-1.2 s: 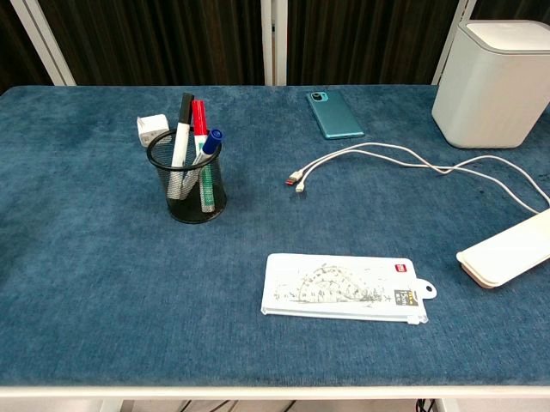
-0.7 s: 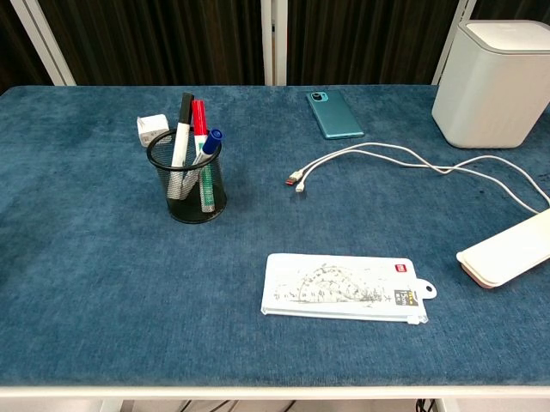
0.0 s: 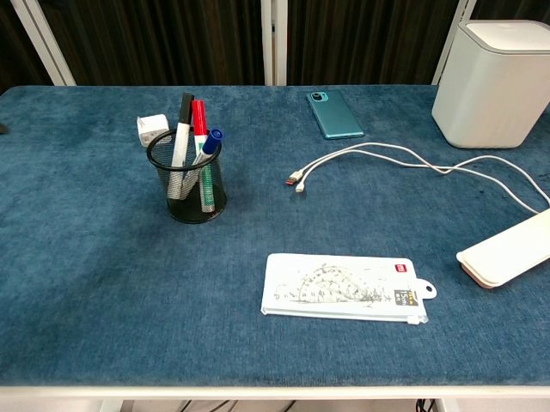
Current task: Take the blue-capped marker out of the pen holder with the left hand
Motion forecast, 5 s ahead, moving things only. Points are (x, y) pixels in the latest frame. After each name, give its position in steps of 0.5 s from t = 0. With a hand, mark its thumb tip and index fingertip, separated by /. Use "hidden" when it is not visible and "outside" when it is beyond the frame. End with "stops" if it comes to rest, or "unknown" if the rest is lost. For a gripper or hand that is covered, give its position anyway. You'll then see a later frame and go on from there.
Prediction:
blue-capped marker: (200, 164) (200, 164) (200, 164) (200, 164) (200, 163) (200, 164) (201, 159) (156, 90) (79, 52) (73, 107) (107, 141)
left robot hand: (7, 130)/(0, 64) (174, 151)/(197, 108) (202, 149)/(208, 124) (203, 155)/(199, 140) (206, 159)/(198, 146) (206, 159)/(192, 146) (208, 154)/(187, 140) (143, 77)/(124, 67) (55, 33)/(43, 26) (71, 98)/(51, 81) (101, 114)/(114, 66)

